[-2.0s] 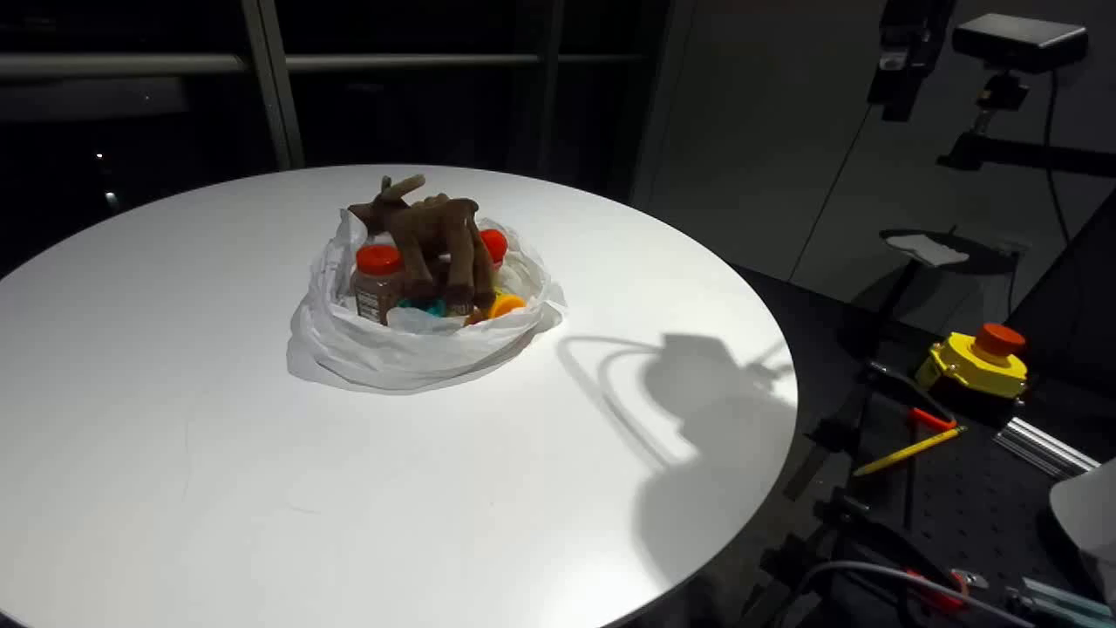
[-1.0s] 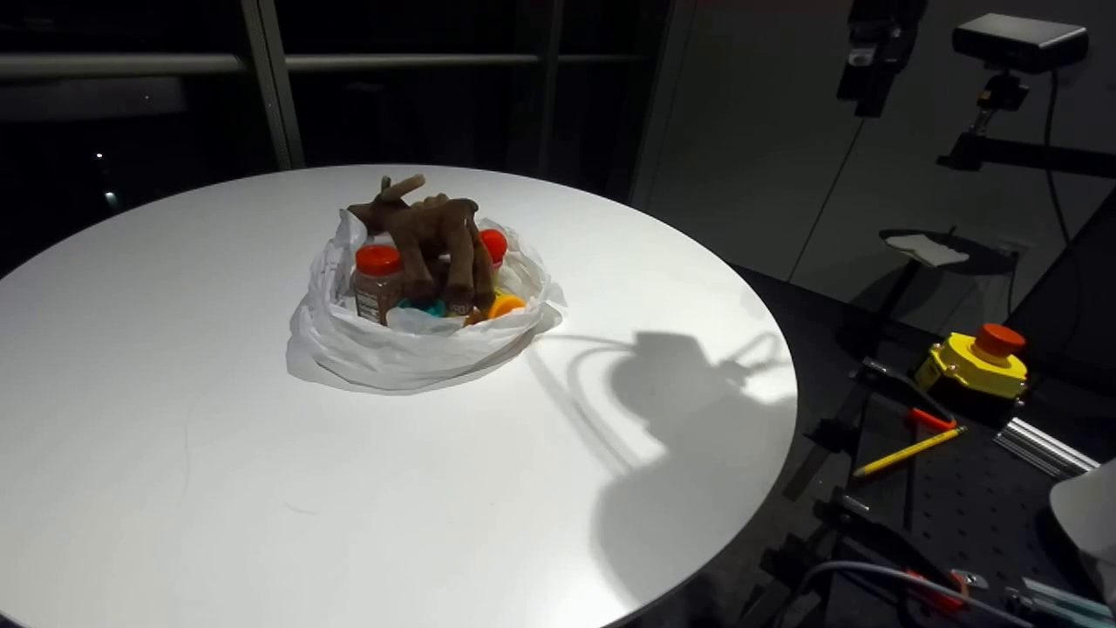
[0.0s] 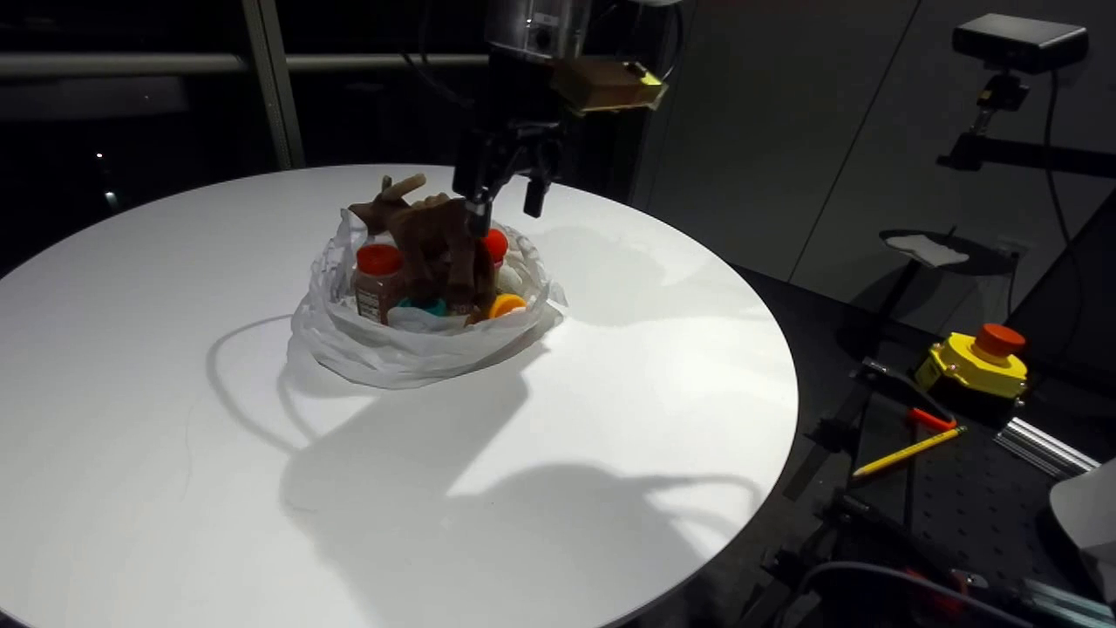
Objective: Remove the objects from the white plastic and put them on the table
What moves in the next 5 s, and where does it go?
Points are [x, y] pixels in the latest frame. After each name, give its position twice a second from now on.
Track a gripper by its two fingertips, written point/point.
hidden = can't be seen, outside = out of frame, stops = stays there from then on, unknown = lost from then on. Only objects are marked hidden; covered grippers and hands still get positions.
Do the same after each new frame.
brown plush moose: [432, 241] [437, 243] [439, 237] [473, 194] [562, 176] [624, 207] [600, 235] [577, 239] stops
gripper: [532, 214]/[485, 233] [462, 216]/[416, 235] [441, 229]/[426, 236] [454, 189]/[445, 192] [580, 146]/[575, 147] [627, 213]/[623, 215] [610, 209]/[595, 214] [577, 144]/[530, 149] [535, 209]/[474, 206] [504, 268]/[440, 259] [499, 270]/[433, 260]

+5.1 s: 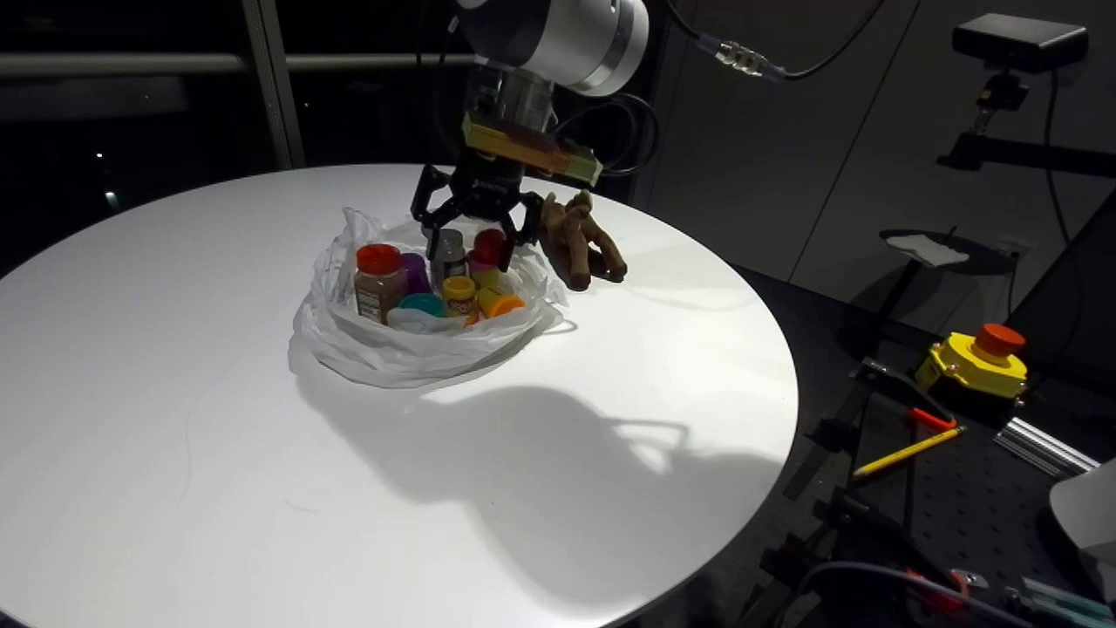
red toy strawberry: [490, 246] [490, 246] [490, 246] [489, 246] [486, 246] [496, 239] [548, 224] [637, 235] [630, 261] [629, 279] [637, 282]
gripper: [500, 269]/[434, 260] [516, 265]/[450, 262] [519, 258]/[454, 257] [515, 248]/[451, 246] [498, 254]/[467, 252] [504, 249]/[473, 247] [572, 228]/[539, 228] [659, 244]/[634, 248] [647, 284]/[626, 291] [635, 241]/[594, 251] [572, 193]/[521, 201]

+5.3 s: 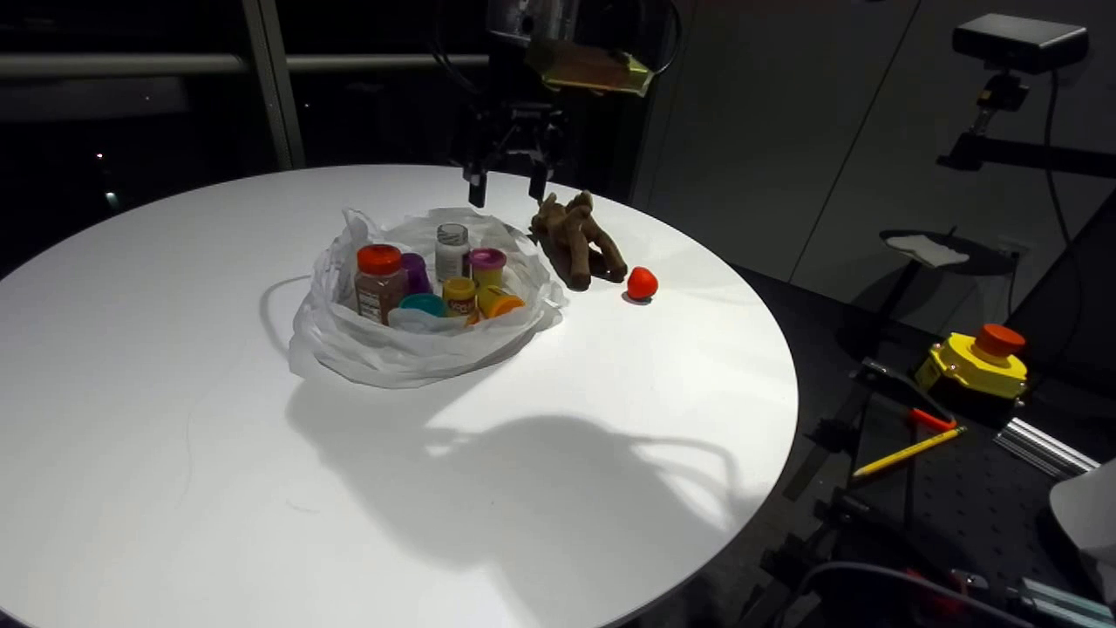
white pill bottle: [452, 256] [452, 256] [452, 256] [446, 256] [434, 237] [464, 207] [545, 246] [630, 300] stops
gripper: [533, 197]/[479, 205] [495, 219]/[439, 226] [476, 230]/[420, 238] [456, 239]/[429, 243] [446, 220]/[421, 223] [465, 176]/[436, 179] [586, 210]/[563, 217] [634, 275]/[615, 284] [621, 254]/[580, 271] [550, 220]/[496, 239] [517, 235]/[452, 240]

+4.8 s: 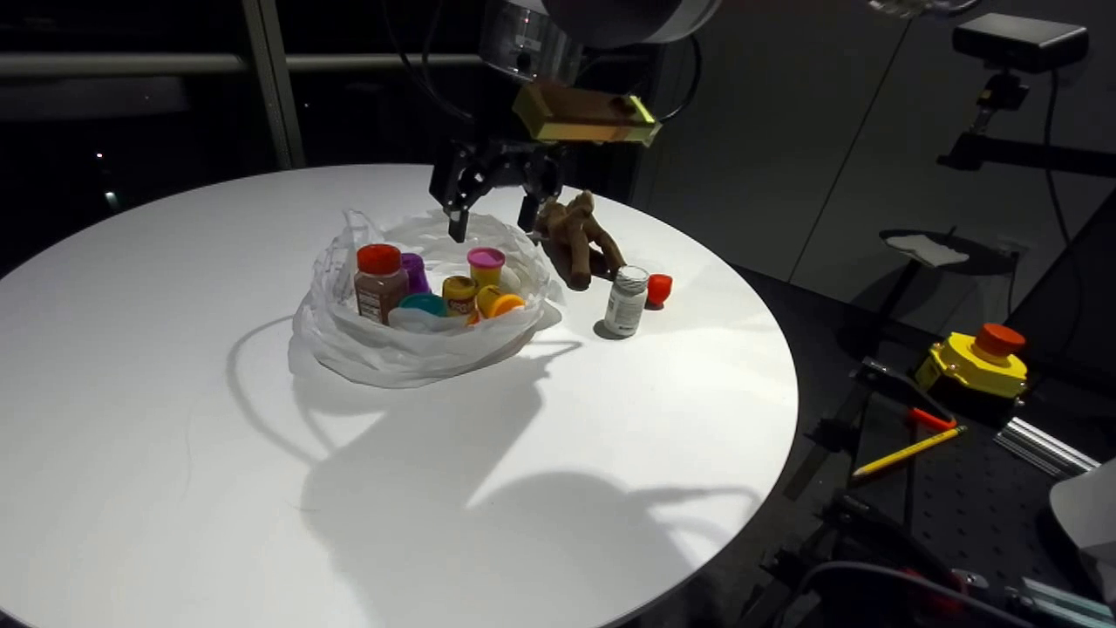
yellow Play-Doh tub with pink lid: [486, 270] [486, 270] [486, 270] [486, 270] [481, 269] [473, 253] [471, 254] [557, 302] [598, 330] [592, 326] [589, 324]
gripper: [521, 228]/[459, 238] [518, 249]/[452, 248] [516, 279]/[450, 274] [504, 271]/[441, 263] [495, 273]/[444, 265] [484, 250]/[453, 244] [479, 247]/[444, 241] [565, 291]/[528, 296] [608, 319]/[581, 331] [597, 300]/[562, 317] [551, 258]/[502, 276]

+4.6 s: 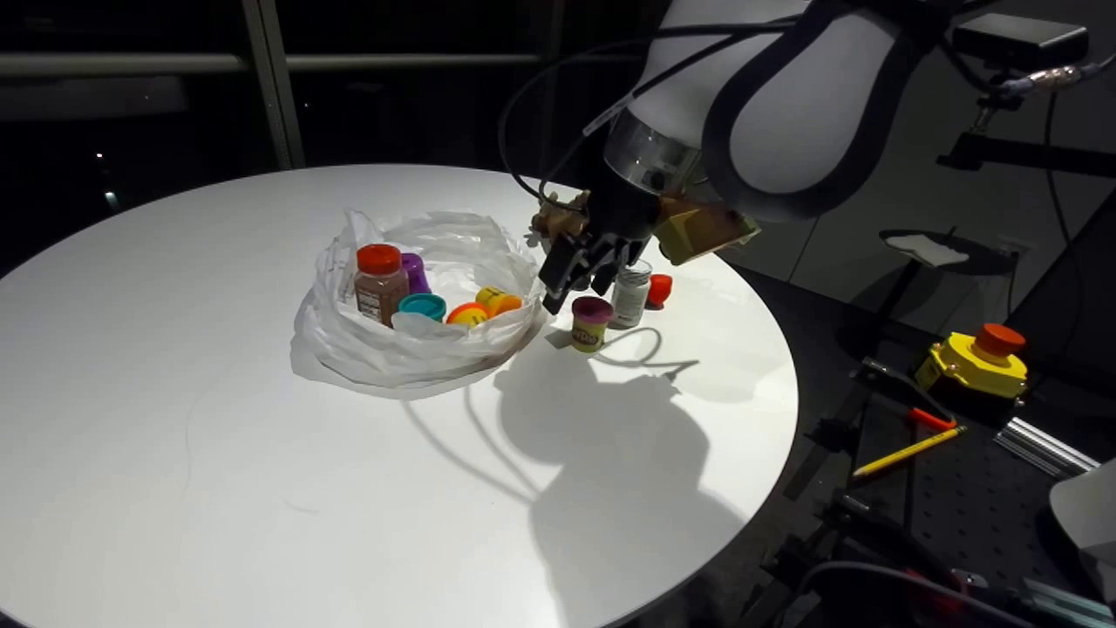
spice jar with red lid: [380, 290] [380, 290] [380, 290] [381, 289] [382, 289] [383, 288] [371, 274] [377, 251] [432, 252] [488, 328] [544, 384]
gripper: [593, 293]/[551, 310] [544, 253]/[496, 274] [529, 249]/[492, 278] [471, 243]/[431, 273] [422, 247]/[377, 280] [387, 263]/[358, 287] [376, 253]/[357, 272] [352, 196]/[327, 217] [438, 219]/[415, 243] [493, 320]/[474, 348] [531, 344]/[518, 373]

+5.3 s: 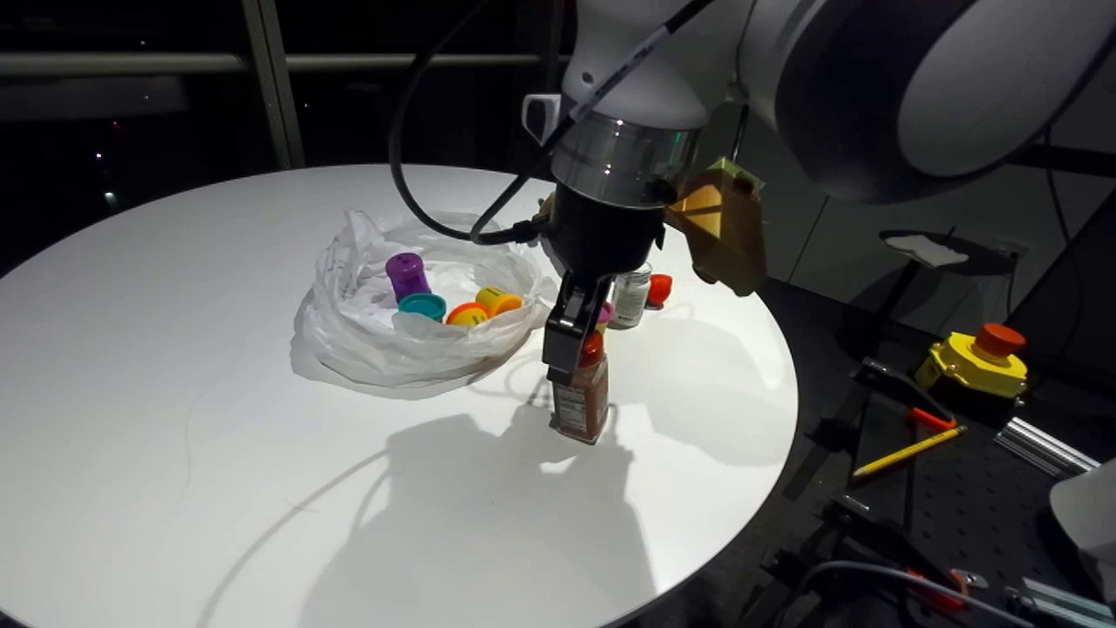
purple plastic tub: [410, 277] [410, 277] [410, 277] [410, 277] [410, 277] [410, 277] [410, 277] [433, 236] [456, 195] [493, 181] [532, 206]
gripper: [569, 348]/[558, 377] [588, 329]/[569, 372] [558, 250]/[507, 283] [507, 206]/[452, 226] [475, 236]/[425, 257] [450, 237]/[400, 259] [433, 254]/[390, 273] [419, 263]/[396, 274] [420, 199]/[393, 207] [514, 165]/[490, 172] [538, 209]/[517, 218]

